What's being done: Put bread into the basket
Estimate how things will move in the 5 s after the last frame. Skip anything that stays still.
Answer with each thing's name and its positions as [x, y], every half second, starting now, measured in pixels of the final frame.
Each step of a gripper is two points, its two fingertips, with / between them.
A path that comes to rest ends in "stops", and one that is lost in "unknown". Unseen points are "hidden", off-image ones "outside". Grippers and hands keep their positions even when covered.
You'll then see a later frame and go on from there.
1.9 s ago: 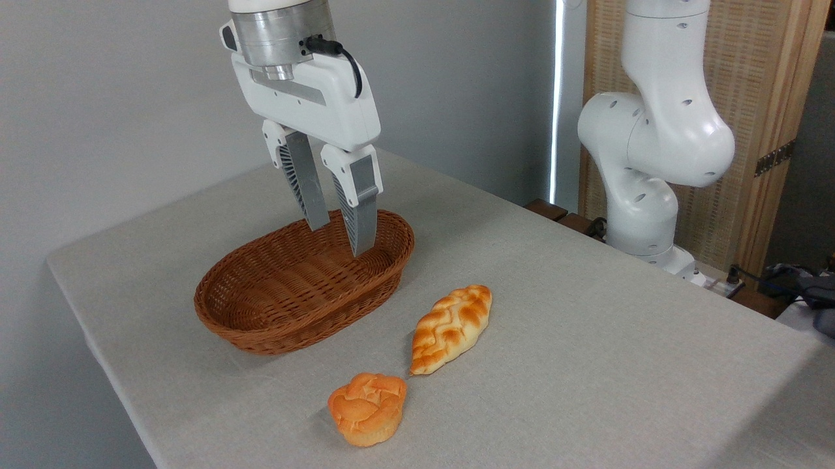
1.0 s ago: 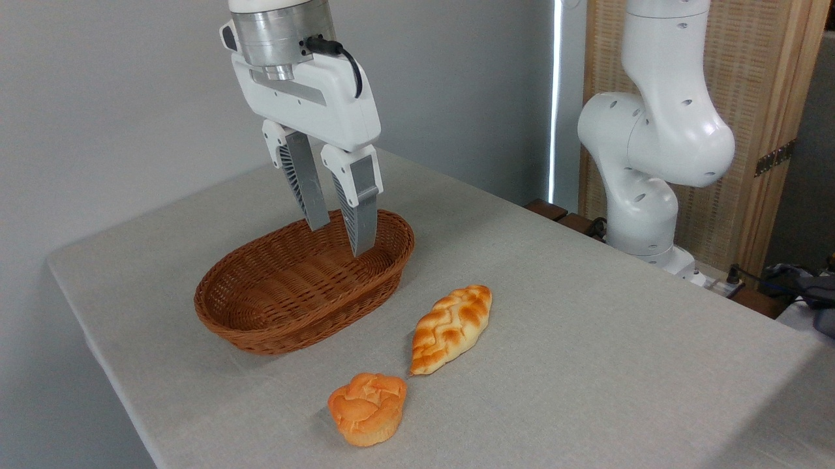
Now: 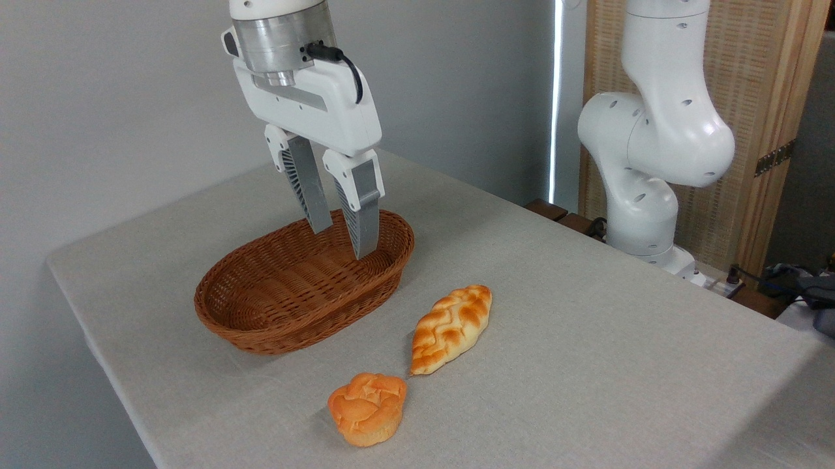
robot gripper: [322, 231]/[365, 257] [331, 237]/[373, 263] [355, 245]/[399, 271] [400, 259]/[446, 284] [436, 279]/[482, 304] [441, 289]/[487, 315] [441, 294]/[487, 319] [441, 300]/[487, 324] [441, 307]/[485, 330] [442, 313]/[483, 337] [442, 320]/[481, 344]

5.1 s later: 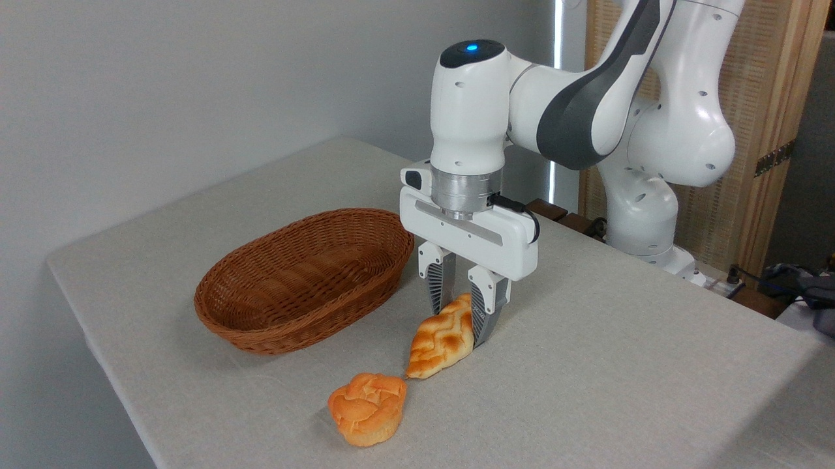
long braided bread: [445, 334] [436, 313] [394, 265] [332, 247] [296, 264] [268, 279] [280, 287] [292, 294] stops
robot gripper: [442, 322]/[480, 345] [433, 299]/[470, 322] [391, 249]/[428, 272] [331, 230]/[366, 253] [291, 248]/[326, 270] [261, 259]/[295, 282] [267, 247]/[304, 271] [273, 234]/[313, 259] [299, 219]/[341, 247] [326, 203]/[369, 234] [321, 203]/[365, 235]

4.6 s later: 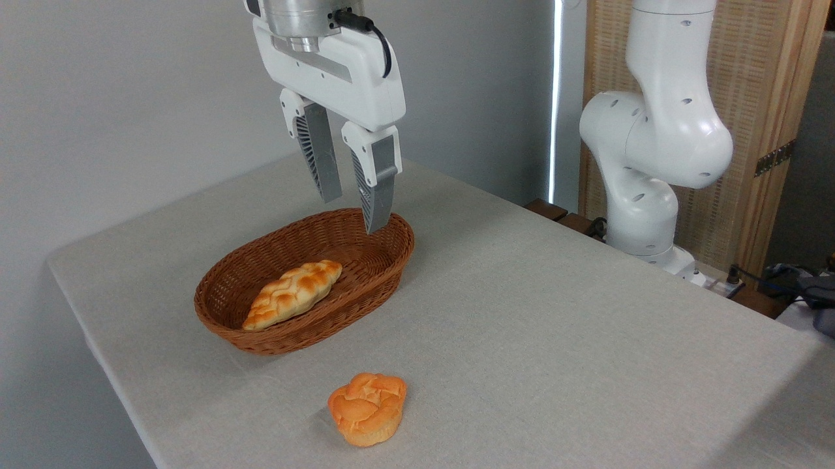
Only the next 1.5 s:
robot gripper: [331, 199]/[374, 232] [319, 204]/[363, 236] [306, 209]/[351, 240] [296, 212]/[342, 244]

